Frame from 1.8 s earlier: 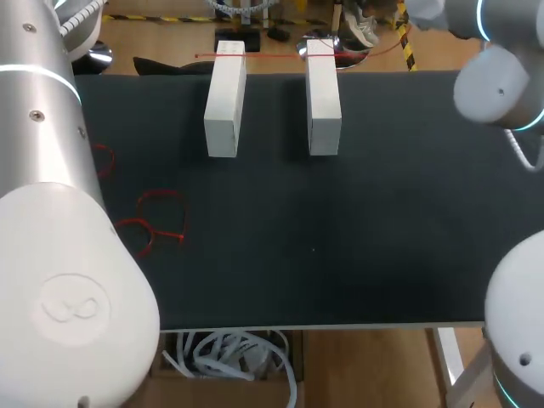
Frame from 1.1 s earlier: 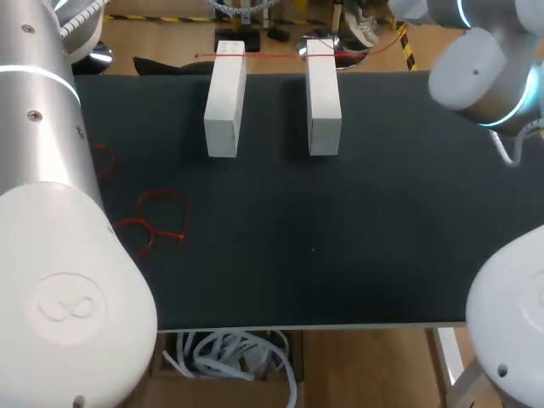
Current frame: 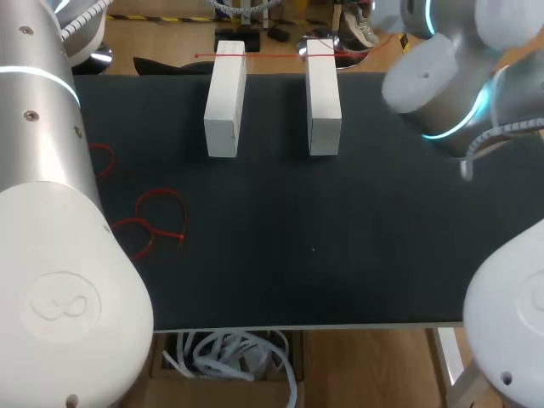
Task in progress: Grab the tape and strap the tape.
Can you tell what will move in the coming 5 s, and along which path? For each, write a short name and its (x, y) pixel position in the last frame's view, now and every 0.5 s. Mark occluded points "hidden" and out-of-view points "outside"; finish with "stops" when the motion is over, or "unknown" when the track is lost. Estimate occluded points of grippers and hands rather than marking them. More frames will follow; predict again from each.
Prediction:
curved red zip tie: (353, 45) (342, 46) (336, 45) (334, 44) (332, 43) hidden hidden hidden hidden hidden hidden
robot's right gripper: (383, 1) (374, 13) (354, 12) (341, 10) (336, 9) (335, 11) (334, 9) (335, 10) (338, 9) (336, 9) (331, 11)

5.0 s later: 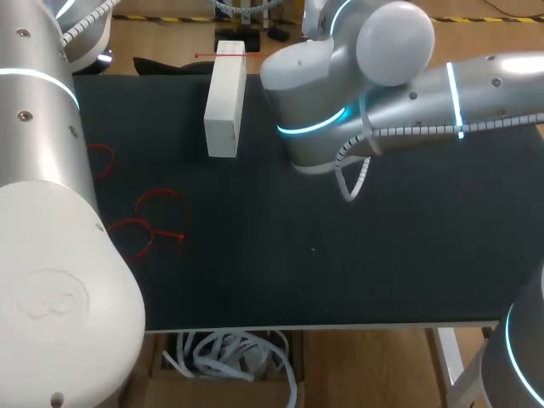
robot's right gripper: (331, 11) (326, 12) (325, 12) (324, 12) (322, 10) (320, 11) (317, 6) stops

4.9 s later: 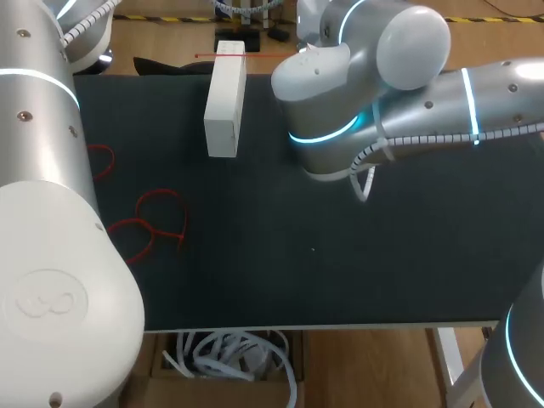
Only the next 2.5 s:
robot's right gripper: (316, 7) (318, 9) (329, 15) (376, 8) outside outside

